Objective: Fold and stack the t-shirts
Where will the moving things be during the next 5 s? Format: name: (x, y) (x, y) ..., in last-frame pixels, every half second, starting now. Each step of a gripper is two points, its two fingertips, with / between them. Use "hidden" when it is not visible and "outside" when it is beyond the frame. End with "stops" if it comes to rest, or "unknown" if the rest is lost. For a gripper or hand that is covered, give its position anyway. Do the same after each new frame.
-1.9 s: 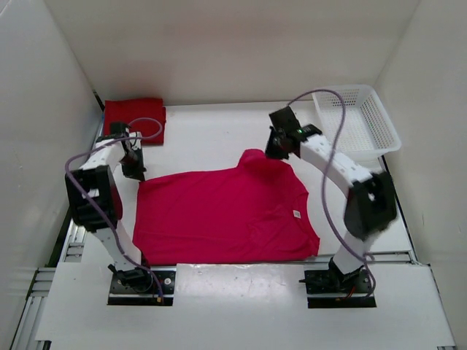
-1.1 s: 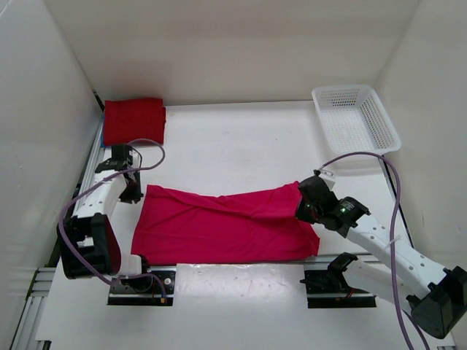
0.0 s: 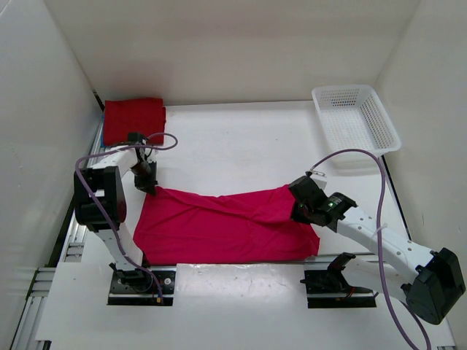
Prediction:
robot's left gripper: (154, 194)/(156, 194) (142, 192)/(157, 190) (148, 196)/(156, 195) (144, 194)/(155, 193) (144, 195)/(153, 195) (149, 195)/(150, 195) (139, 188)/(140, 188) (132, 228)/(134, 228) (130, 230)/(133, 230) (121, 192)/(138, 193) (242, 203)/(251, 214)
robot's right gripper: (294, 215)/(294, 215) (294, 214)/(294, 214) (295, 214)/(295, 214) (295, 213)/(295, 213) (295, 213)/(295, 213) (295, 213)/(295, 213) (302, 209)/(302, 209) (305, 219)/(305, 219) (302, 229)/(302, 229) (295, 235)/(298, 236) (295, 234)/(299, 236)

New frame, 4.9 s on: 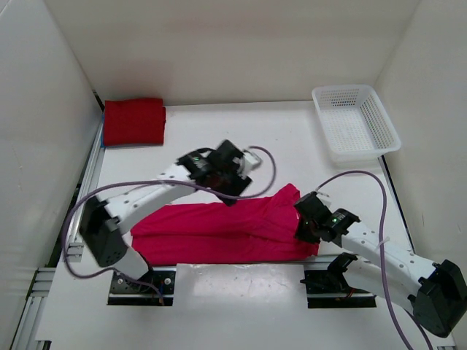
robot's left gripper: (224, 191)/(235, 202) (256, 211)/(265, 222) (261, 214)/(267, 222) (259, 222)/(261, 225) (258, 224)/(259, 225) (253, 217)/(254, 218) (247, 225)/(248, 226) (245, 230)/(245, 231) (246, 226)/(246, 227) (248, 209)/(249, 210) (238, 204)/(247, 216)
robot's right gripper: (295, 235)/(298, 236) (299, 237)/(302, 239) (298, 237)/(302, 239) (298, 237)/(302, 239) (299, 238)/(299, 238) (297, 224)/(297, 224) (289, 239)/(289, 239) (286, 254)/(286, 254) (293, 233)/(293, 233) (296, 214)/(296, 214) (294, 204)/(303, 207)

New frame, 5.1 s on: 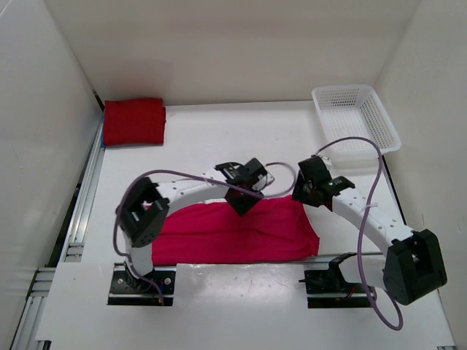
crimson t-shirt: (225, 232) (225, 230) (218, 216) (204, 186) (204, 185) (207, 182) (213, 175) (213, 175) (213, 175) (224, 183) (231, 188)
robot's left gripper: (230, 199)/(241, 212) (133, 207)/(151, 210) (120, 207)/(138, 207) (117, 215)/(136, 213) (112, 213)/(132, 210) (114, 212)/(134, 209) (135, 212)/(155, 211) (120, 205)/(143, 201) (116, 214)/(141, 209) (133, 216)/(156, 215) (177, 222)/(194, 235)
robot's right gripper: (294, 196)/(306, 200) (290, 199)/(303, 203) (284, 181)/(284, 181) (256, 120)/(267, 125) (278, 154)/(286, 160) (269, 132)/(269, 132) (269, 134)/(281, 143) (222, 218)/(239, 223) (203, 231)/(211, 237) (236, 244)/(236, 244) (255, 250)/(262, 254)

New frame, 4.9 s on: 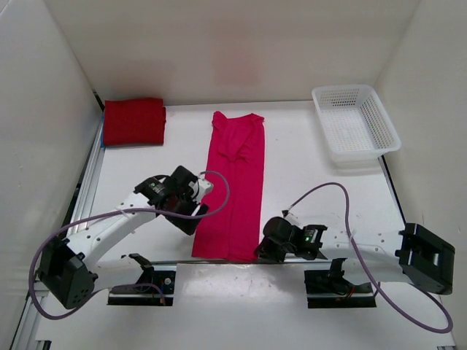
crimson t-shirt: (231, 188) (231, 188) (231, 188) (231, 188) (231, 187) (233, 178) (234, 163) stops
robot's left gripper: (176, 219)/(193, 232) (187, 231)/(202, 244) (189, 235)/(202, 250) (201, 244)/(203, 247) (202, 244)/(203, 245) (202, 217)/(203, 218) (209, 179)/(210, 179) (206, 174)/(212, 175) (179, 164)/(195, 166) (194, 200)/(209, 202) (207, 206)/(208, 206)
robot's right gripper: (255, 251)/(260, 254) (251, 250)/(260, 251) (252, 252)/(261, 253) (250, 253)/(261, 254) (254, 256)/(254, 256) (249, 211)/(249, 211) (260, 176)/(260, 176) (256, 167)/(261, 168) (259, 181)/(270, 184) (246, 204)/(256, 208) (254, 209)/(254, 209)

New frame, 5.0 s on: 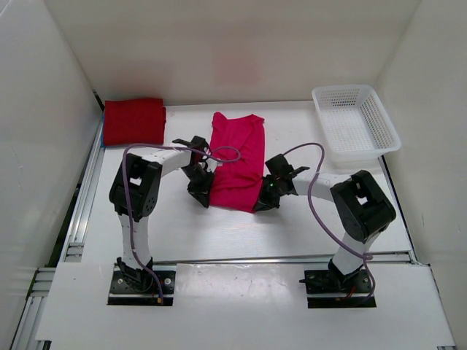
crimson t-shirt: (236, 163) (236, 190) (237, 192) (237, 192) (237, 192) (235, 191) (230, 188) stops
robot's left gripper: (207, 206)/(208, 206) (188, 234)/(197, 240) (207, 214)/(217, 229) (212, 215)/(216, 221) (213, 197)/(214, 198) (196, 175)/(212, 185) (185, 172)/(207, 183) (175, 165)/(198, 172) (176, 217)/(197, 224) (185, 213)/(205, 218) (197, 218)/(198, 218)
robot's right gripper: (254, 210)/(254, 210) (264, 237)/(269, 238) (271, 244)/(282, 247) (265, 244)/(276, 248) (268, 245)/(268, 245) (270, 238)/(273, 238) (246, 212)/(247, 212) (243, 198)/(243, 198) (245, 194)/(252, 195) (249, 230)/(260, 233) (243, 235)/(245, 236)

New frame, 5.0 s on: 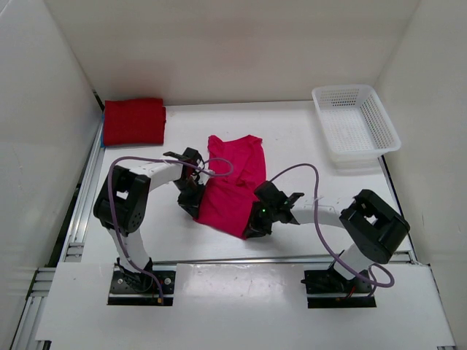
crimson t-shirt: (232, 187) (235, 197) (237, 201) stops
robot's left gripper: (197, 218)/(198, 218) (195, 232)/(201, 236) (199, 223)/(209, 241) (201, 231)/(211, 250) (200, 233)/(210, 250) (194, 212)/(212, 226) (196, 236)/(210, 249) (207, 241)/(215, 247) (196, 250)/(207, 255) (200, 254)/(210, 258) (200, 252)/(210, 256)
robot's right gripper: (243, 235)/(245, 236) (260, 247)/(260, 247) (265, 252)/(274, 253) (261, 247)/(270, 249) (260, 250)/(270, 251) (261, 246)/(271, 248) stops

